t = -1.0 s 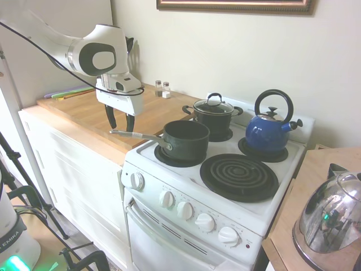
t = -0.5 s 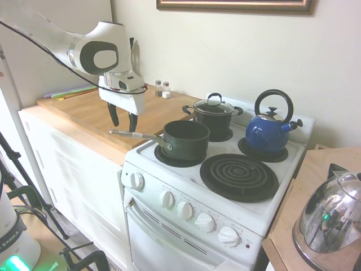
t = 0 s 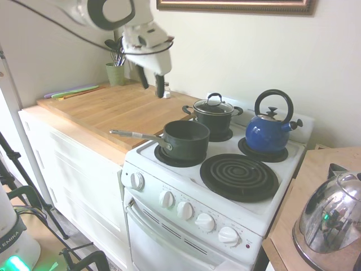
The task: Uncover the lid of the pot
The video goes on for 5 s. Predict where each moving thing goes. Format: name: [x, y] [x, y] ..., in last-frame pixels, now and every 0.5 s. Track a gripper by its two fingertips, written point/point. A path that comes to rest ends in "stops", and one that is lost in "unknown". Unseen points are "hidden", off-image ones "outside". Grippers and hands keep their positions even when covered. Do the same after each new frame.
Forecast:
glass pot lid with black handle: [214, 105] [214, 105] [214, 105] [214, 105] [214, 105] [214, 105] [214, 103] [196, 95] [159, 83] [148, 95] [149, 105]
gripper: [174, 94]/[160, 84] [217, 88]/[204, 79] [224, 96]/[211, 88] [225, 98]/[213, 90] [222, 97]/[215, 92] [220, 100]/[218, 98] [219, 98]/[219, 98] [209, 81]/[209, 81] [162, 74]/[162, 74] [153, 88]/[153, 88] [153, 97]/[153, 97]

